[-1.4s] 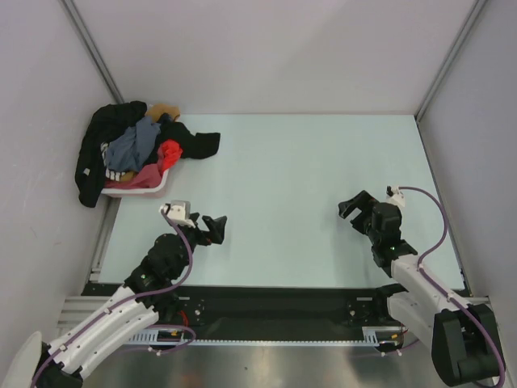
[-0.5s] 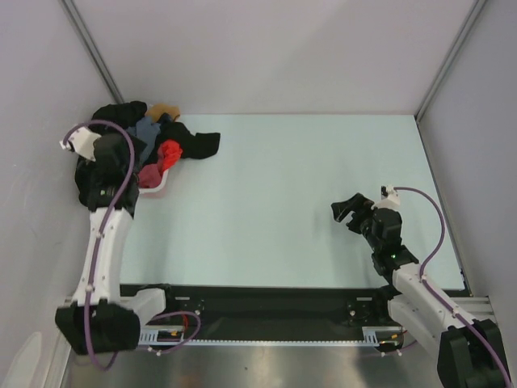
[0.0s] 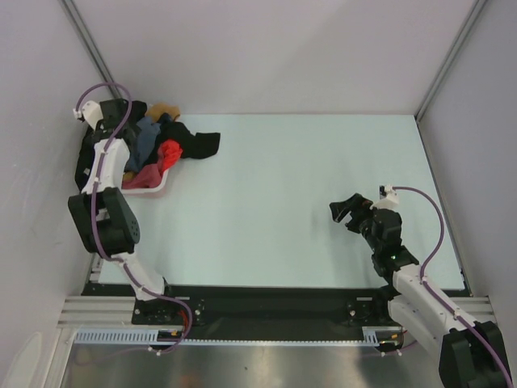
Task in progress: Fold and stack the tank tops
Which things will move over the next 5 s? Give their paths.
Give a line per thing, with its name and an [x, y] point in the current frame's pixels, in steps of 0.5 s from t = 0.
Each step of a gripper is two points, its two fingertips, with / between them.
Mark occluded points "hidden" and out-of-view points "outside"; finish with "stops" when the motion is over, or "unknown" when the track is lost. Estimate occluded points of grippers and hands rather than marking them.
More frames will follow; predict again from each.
blue printed tank top: [136, 145] [165, 157] [194, 169] [255, 184] [242, 200] [233, 204] [228, 211] [222, 213] [221, 213] [223, 212] [251, 183]
robot's left gripper: [114, 152]/[128, 135] [131, 149]/[131, 149] [151, 110]/[151, 110] [227, 130]/[227, 130] [179, 183]/[200, 169] [210, 186]/[235, 181] [211, 194]/[236, 192] [230, 228]/[254, 230] [240, 257]/[263, 262] [258, 266]/[261, 267] [256, 203]/[256, 203]
robot's right gripper: [331, 204]/[350, 212] [331, 204]/[350, 212] [331, 204]/[349, 211] [332, 204]/[351, 211] [313, 214]/[331, 216] [296, 216]/[303, 215] [257, 250]/[269, 230] [276, 219]/[288, 215] [269, 215]/[278, 213] [281, 211]/[281, 211] [304, 150]/[304, 150]

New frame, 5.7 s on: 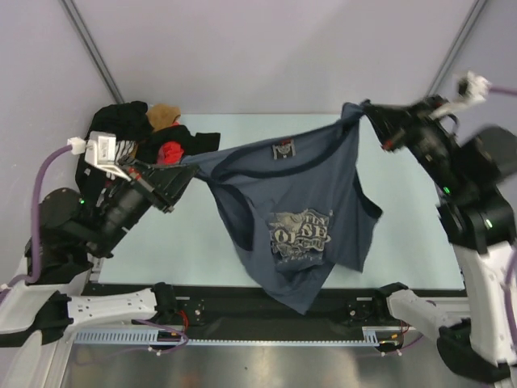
blue printed tank top: [292, 202] [284, 196] [307, 195] [325, 222] [288, 224] [288, 224] [288, 224] [288, 224] [288, 223] [301, 210] [308, 197]
black garment: [179, 144] [179, 144] [179, 144] [179, 144] [179, 144] [179, 144] [179, 144] [179, 144] [179, 144] [172, 153] [161, 168]
robot's left gripper: [199, 163]/[199, 163] [221, 127]/[221, 127] [143, 135]/[143, 135] [232, 92]/[232, 92] [218, 133]/[235, 120] [210, 147]/[231, 136] [239, 158]/[261, 154] [230, 158]/[248, 152] [244, 147]/[244, 147] [205, 167]/[205, 167] [198, 198]/[198, 198]
robot's right gripper: [365, 104]/[365, 104] [352, 87]/[352, 87] [491, 153]/[491, 153] [346, 55]/[346, 55] [313, 95]/[328, 108] [331, 163]/[347, 171] [340, 225]/[362, 238] [344, 255]/[357, 263] [350, 251]/[350, 251] [368, 202]/[368, 202] [359, 128]/[371, 143]

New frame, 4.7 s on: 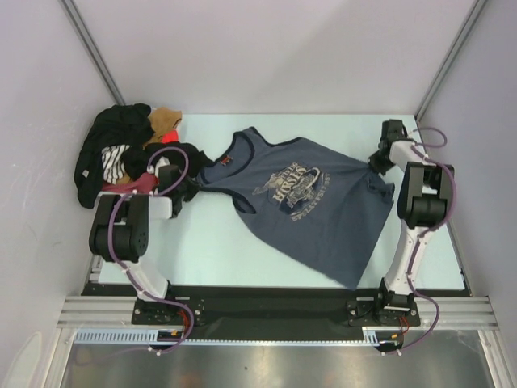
blue printed tank top: [311, 200] [306, 193] [299, 194] [295, 196] [295, 196] [294, 196] [291, 197] stops
black garment: [166, 160] [157, 175] [150, 180] [147, 182] [147, 182] [146, 182] [144, 184] [142, 185] [142, 185] [145, 186] [119, 180]
robot's left gripper: [200, 185]/[200, 185] [190, 200]/[190, 200] [173, 197]/[173, 197] [172, 203]/[174, 201] [172, 203]/[173, 201] [172, 203]/[173, 201] [160, 205]/[174, 185] [155, 217]/[171, 196] [172, 214]/[187, 193] [178, 224]/[197, 206] [145, 191]/[153, 171]
robot's right gripper: [373, 170]/[373, 170] [363, 138]/[378, 154] [366, 151]/[383, 165] [348, 158]/[362, 169] [354, 151]/[354, 151] [374, 134]/[377, 141] [355, 151]/[367, 168] [362, 194]/[377, 210] [369, 204]/[382, 219] [364, 219]/[373, 229] [363, 222]/[373, 232]

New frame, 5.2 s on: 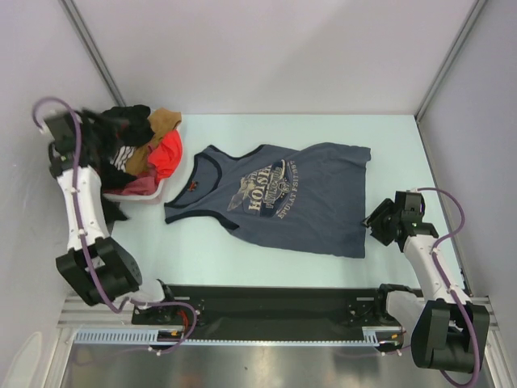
black garment: [107, 178] [87, 183] stops
robot's left gripper: [121, 141]/[126, 121] [160, 174]/[163, 151] [200, 206]/[211, 196] [222, 227]/[235, 222] [225, 225]/[239, 221] [234, 224]/[244, 222] [249, 223]/[251, 223] [241, 227]/[250, 228] [227, 223]/[235, 222] [231, 224]/[233, 223] [232, 223]/[237, 221]
robot's right gripper: [362, 223]/[371, 233] [358, 223]/[368, 233] [359, 224]/[367, 232] [359, 244]/[366, 251] [362, 248]/[363, 248] stops

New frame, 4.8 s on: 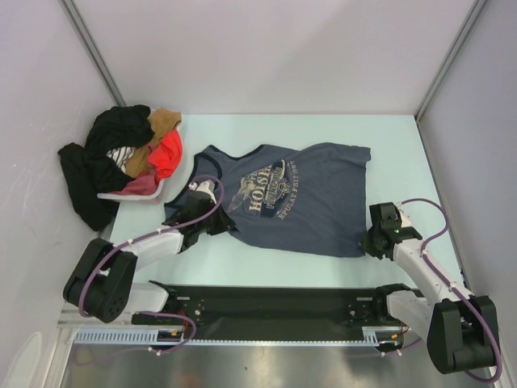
blue printed tank top: [288, 198] [288, 198] [288, 198] [283, 202] [281, 204] [277, 160] [266, 171] [268, 224] [289, 216] [289, 180] [287, 185]
robot's left gripper: [232, 223]/[233, 223] [235, 220]/[244, 218] [239, 227]/[239, 227] [225, 230]/[225, 230] [228, 240]/[228, 240] [215, 131]/[215, 131] [130, 135]/[130, 135] [188, 113]/[188, 113] [243, 155]/[243, 155] [245, 115]/[245, 115] [243, 138]/[243, 138]
robot's right gripper: [363, 247]/[363, 247] [364, 246]/[364, 246] [365, 246]/[365, 246] [363, 249]/[363, 249] [361, 251]/[361, 251] [383, 129]/[383, 129] [441, 140]/[441, 140] [411, 112]/[411, 112] [363, 148]/[363, 148] [362, 117]/[362, 117] [360, 131]/[360, 131]

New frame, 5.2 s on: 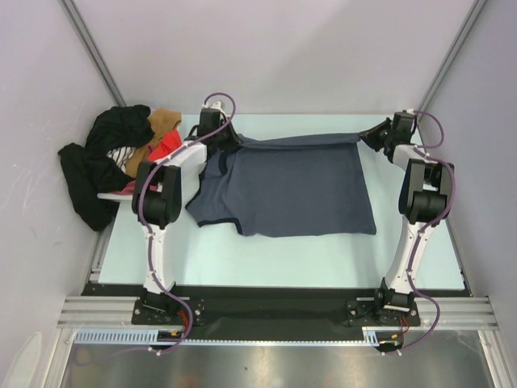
robot's left gripper: [242, 142]/[242, 142] [244, 164]/[244, 164] [243, 175]/[243, 175] [246, 178]/[246, 177] [229, 189]/[246, 184] [201, 178]/[221, 169] [203, 178]/[217, 173] [198, 179]/[210, 174] [199, 179]/[211, 174] [200, 178]/[212, 174] [195, 173]/[195, 173]
robot's right gripper: [360, 135]/[360, 135] [364, 153]/[364, 153] [364, 168]/[364, 168] [368, 167]/[368, 167] [369, 171]/[372, 175] [371, 166]/[381, 178] [362, 186]/[368, 193] [370, 204]/[376, 212] [367, 221]/[379, 235] [372, 230]/[372, 230] [380, 230]/[380, 230]

